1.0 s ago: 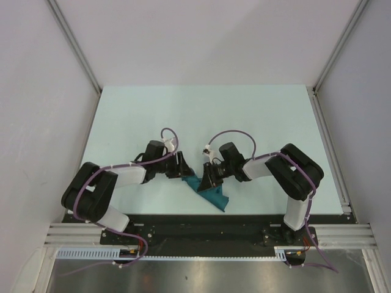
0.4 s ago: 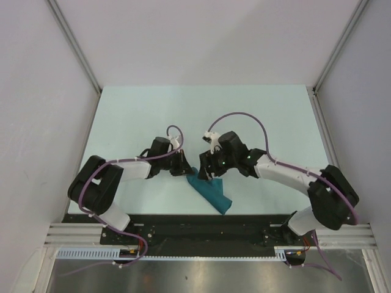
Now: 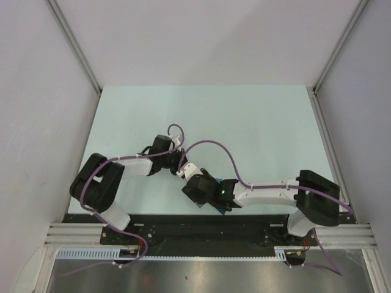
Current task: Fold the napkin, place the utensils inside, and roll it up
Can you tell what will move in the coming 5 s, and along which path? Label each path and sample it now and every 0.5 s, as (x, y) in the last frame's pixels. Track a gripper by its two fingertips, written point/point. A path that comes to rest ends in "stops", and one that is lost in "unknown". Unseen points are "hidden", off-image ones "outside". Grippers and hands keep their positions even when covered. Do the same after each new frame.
rolled teal napkin: (210, 190) (211, 188) (212, 186) (213, 184) (213, 184) (214, 184) (214, 184) (214, 184) (215, 181) (217, 177) (237, 159)
robot's left gripper: (195, 173)/(195, 173) (194, 173)/(196, 172) (188, 166)/(197, 163) (190, 169)/(200, 167) (199, 173)/(200, 172) (202, 171)/(202, 171) (201, 171)/(202, 171) (201, 169)/(204, 169) (184, 158)/(195, 153) (167, 144)/(179, 138) (155, 142)/(166, 134)
robot's right gripper: (196, 195)/(206, 184) (202, 194)/(209, 185) (206, 187)/(212, 184) (205, 185)/(209, 183) (204, 184)/(208, 183) (203, 179)/(215, 171) (203, 190)/(213, 179) (207, 184)/(215, 177) (210, 181)/(221, 176) (214, 177)/(216, 177) (235, 160)/(237, 160)

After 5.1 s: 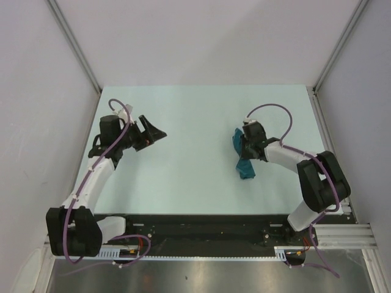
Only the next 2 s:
rolled teal napkin: (243, 154) (256, 138) (257, 135) stops
robot's left gripper: (154, 141)/(165, 134) (150, 140)/(162, 134) (149, 141)/(162, 135) (142, 139)/(157, 135) (128, 131)/(147, 131)
robot's right gripper: (243, 155)/(244, 155) (257, 139)/(259, 140) (251, 135)/(262, 136) (249, 123)/(267, 124) (258, 135)/(277, 136)

